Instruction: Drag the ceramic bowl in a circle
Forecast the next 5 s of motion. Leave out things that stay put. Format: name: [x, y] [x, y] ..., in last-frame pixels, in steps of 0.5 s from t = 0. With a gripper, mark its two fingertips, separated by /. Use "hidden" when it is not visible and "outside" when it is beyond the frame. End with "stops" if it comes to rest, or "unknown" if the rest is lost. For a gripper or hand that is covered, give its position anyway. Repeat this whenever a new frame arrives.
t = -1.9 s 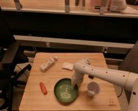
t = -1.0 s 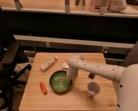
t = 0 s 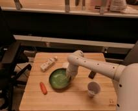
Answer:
green ceramic bowl: [60, 79] [62, 79] [61, 79] [62, 79] [61, 79] [61, 79] [61, 79] [61, 78] [61, 78] [63, 77] [64, 77]
robot's right gripper: [70, 81]/[70, 81] [73, 82]/[73, 82] [72, 82]/[71, 82] [73, 82]/[72, 82] [72, 82]/[71, 82] [72, 82]/[71, 82] [71, 82]/[70, 82] [72, 81]/[71, 81] [72, 81]/[71, 81] [73, 80]/[72, 80] [74, 80]/[73, 80]

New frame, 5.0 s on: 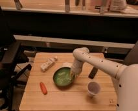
green ceramic bowl: [64, 77] [65, 76] [66, 76] stops
robot's right gripper: [74, 80]/[73, 80] [76, 80]/[75, 80] [76, 79]/[76, 79] [77, 79]/[76, 78] [77, 79]/[76, 78] [76, 79]/[75, 78] [75, 79]/[74, 79] [75, 79]/[74, 79] [75, 79]/[74, 79] stops

